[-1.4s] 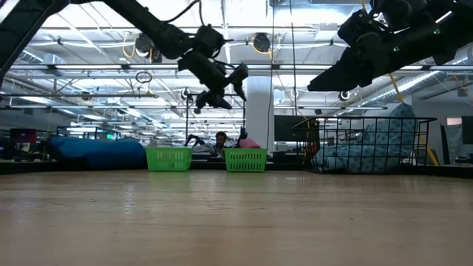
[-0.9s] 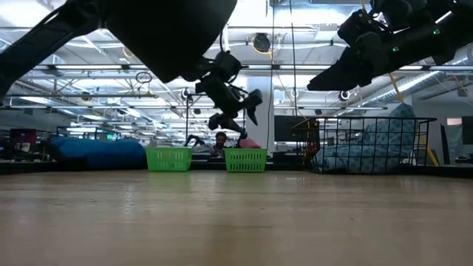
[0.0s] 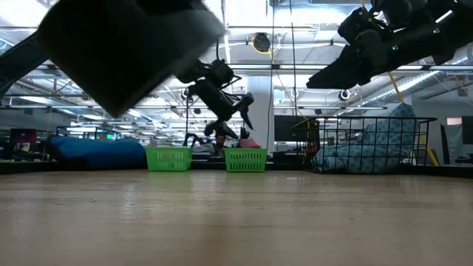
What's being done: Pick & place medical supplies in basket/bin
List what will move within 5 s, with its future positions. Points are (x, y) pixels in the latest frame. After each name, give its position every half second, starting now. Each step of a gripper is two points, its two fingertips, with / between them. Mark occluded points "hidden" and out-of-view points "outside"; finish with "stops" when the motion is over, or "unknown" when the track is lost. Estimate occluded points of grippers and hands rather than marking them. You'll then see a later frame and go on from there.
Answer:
robot's left gripper: (242, 139)/(255, 129) (254, 141)/(267, 130) (249, 95)/(258, 80) outside (149, 20)/(145, 4) (139, 65)/(134, 49) (138, 68)/(134, 53) stops
robot's right gripper: (308, 86)/(307, 89) (308, 87)/(308, 90) (310, 90)/(309, 93) (311, 91)/(310, 94) (323, 65)/(321, 71) (346, 30)/(343, 38) (361, 42)/(355, 52) (373, 62)/(362, 70) (374, 70)/(362, 77) stops

